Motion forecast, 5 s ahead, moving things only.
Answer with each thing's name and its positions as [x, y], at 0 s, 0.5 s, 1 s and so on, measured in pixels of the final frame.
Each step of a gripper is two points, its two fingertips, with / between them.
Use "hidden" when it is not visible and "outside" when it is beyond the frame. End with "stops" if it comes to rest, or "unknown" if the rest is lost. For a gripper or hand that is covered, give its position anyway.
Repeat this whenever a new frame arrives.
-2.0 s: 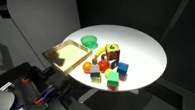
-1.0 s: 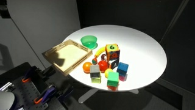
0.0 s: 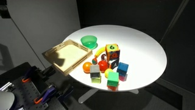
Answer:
gripper: [7, 18]/[5, 17] [7, 18]/[5, 17] [7, 18]/[5, 17] [7, 18]/[5, 17] [7, 18]/[5, 17] [7, 19]/[5, 17] [11, 19]/[9, 17] [22, 18]/[19, 19] [31, 19]/[27, 20] stops

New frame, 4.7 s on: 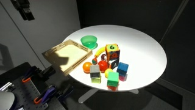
gripper: [32, 20]/[28, 20] [32, 20]/[28, 20] [31, 22]/[23, 17] [31, 22]/[22, 17] [34, 25]/[25, 18] [39, 28]/[30, 19] [44, 30]/[36, 22] [48, 31]/[41, 23] [55, 29]/[48, 21] [63, 25]/[55, 18] [73, 21]/[64, 15]

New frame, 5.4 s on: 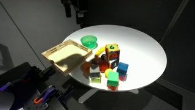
gripper: [79, 24]/[69, 18] [83, 32]/[74, 25] [94, 29]/[83, 23] [96, 35]/[85, 29] [97, 43]/[86, 36] [97, 49]/[86, 41] [95, 56]/[84, 47] [95, 60]/[85, 50] stops

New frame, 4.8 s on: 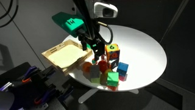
gripper: [96, 60]/[85, 51] [98, 62]/[87, 52] [104, 59]/[93, 50] [104, 61]/[93, 52] [103, 61]/[92, 53] [100, 60]/[89, 53] [97, 64]/[86, 57] [95, 66]/[85, 58] [96, 67]/[86, 58] [106, 67]/[94, 60] [109, 67]/[97, 60]

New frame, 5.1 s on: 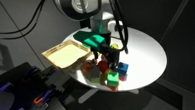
gripper: [109, 67]/[97, 59] [107, 66]/[95, 59] [104, 66]/[93, 60] [101, 67]/[91, 59] [102, 66]/[91, 58] [103, 66]/[95, 57] [103, 66]/[97, 57] [100, 65]/[97, 55] [100, 65]/[97, 54] [97, 65]/[95, 55] [92, 66]/[91, 55]

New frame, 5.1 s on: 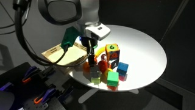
gripper: [92, 66]/[91, 55] [91, 67]/[90, 56] [91, 67]/[90, 56] [91, 68]/[90, 57] [92, 69]/[91, 58] [92, 70]/[92, 58] [92, 71]/[92, 60] [91, 73]/[91, 62] [92, 75]/[92, 64] [94, 76]/[93, 65] [94, 76]/[93, 65]

